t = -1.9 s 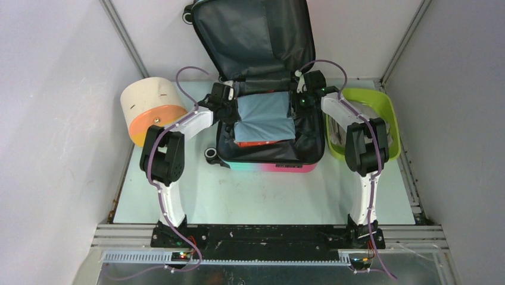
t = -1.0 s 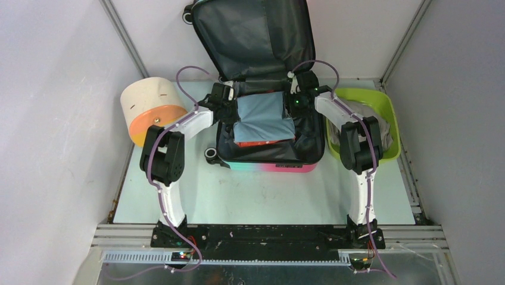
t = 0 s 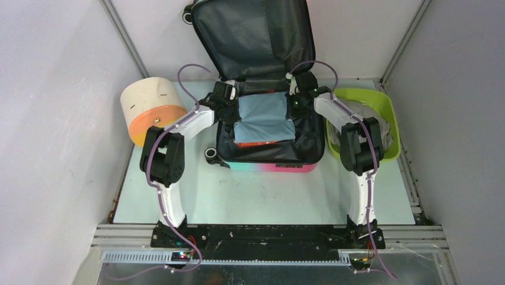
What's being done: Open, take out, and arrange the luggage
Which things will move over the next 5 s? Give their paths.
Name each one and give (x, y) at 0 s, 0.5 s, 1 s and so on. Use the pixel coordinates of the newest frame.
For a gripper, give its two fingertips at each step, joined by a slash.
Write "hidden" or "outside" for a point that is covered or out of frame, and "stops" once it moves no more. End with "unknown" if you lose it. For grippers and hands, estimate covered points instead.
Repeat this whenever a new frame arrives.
folded blue cloth: (264, 117) (264, 119) (269, 119) (281, 111) (329, 106) (350, 115) (361, 124) (361, 130) stops
robot's left gripper: (240, 120)/(240, 120) (240, 120)/(240, 120) (246, 120)/(246, 120) (255, 111)/(255, 111) (299, 102)/(299, 102) (339, 108)/(339, 108) (347, 111)/(347, 111) (336, 113)/(345, 110) (327, 97)/(338, 97) (256, 117)/(270, 117) (220, 128)/(236, 131)
robot's right gripper: (287, 118)/(287, 118) (283, 115)/(284, 115) (290, 112)/(290, 112) (299, 104)/(299, 104) (349, 103)/(349, 103) (381, 111)/(381, 111) (381, 115)/(382, 115) (383, 127)/(383, 126) (384, 119)/(391, 120) (373, 123)/(379, 125) (358, 117)/(368, 120)

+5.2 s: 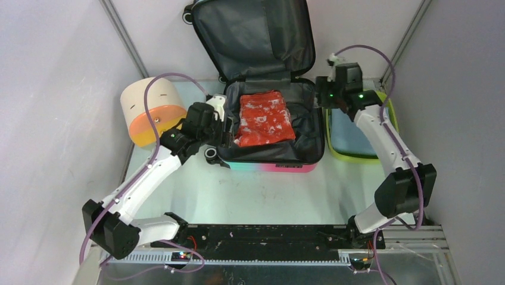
red and white patterned cloth: (264, 120) (264, 120) (264, 120) (264, 120) (264, 119) (264, 119) (270, 117) (272, 117) (272, 117) (271, 117) (277, 108)
robot's left gripper: (216, 133)/(232, 137) (221, 126)/(237, 128) (226, 129)/(241, 131) (227, 128)/(242, 130) (229, 128)/(244, 130) (234, 121)/(248, 122) (241, 116)/(255, 115) (246, 122)/(258, 120) (251, 125)/(260, 121) (256, 121)/(256, 121) (256, 110)/(256, 110)
robot's right gripper: (314, 101)/(328, 101) (277, 116)/(289, 114) (279, 120)/(290, 118) (280, 122)/(291, 121) (279, 124)/(292, 122) (284, 122)/(284, 122) (292, 118)/(292, 118) (292, 118)/(292, 118) (292, 119)/(292, 119) (291, 118)/(291, 118) (293, 106)/(293, 106)

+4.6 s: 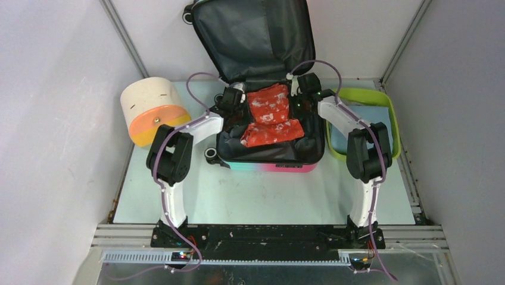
red and white patterned cloth: (271, 117) (279, 105) (321, 110) (361, 117) (361, 120) stops
robot's left gripper: (255, 120)/(255, 120) (260, 109)/(260, 109) (307, 108)/(307, 108) (345, 121)/(345, 121) (346, 119)/(346, 119) (339, 120)/(351, 119) (314, 96)/(333, 100) (231, 111)/(255, 119) (211, 132)/(234, 140) (200, 128)/(224, 133) (190, 136)/(212, 142)
robot's right gripper: (290, 117)/(290, 117) (298, 105)/(298, 105) (350, 110)/(350, 110) (386, 122)/(386, 122) (384, 121)/(384, 121) (379, 123)/(383, 123) (370, 111)/(381, 112) (371, 108)/(377, 109) (370, 108)/(382, 111) (354, 106)/(379, 110) (339, 147)/(363, 145)

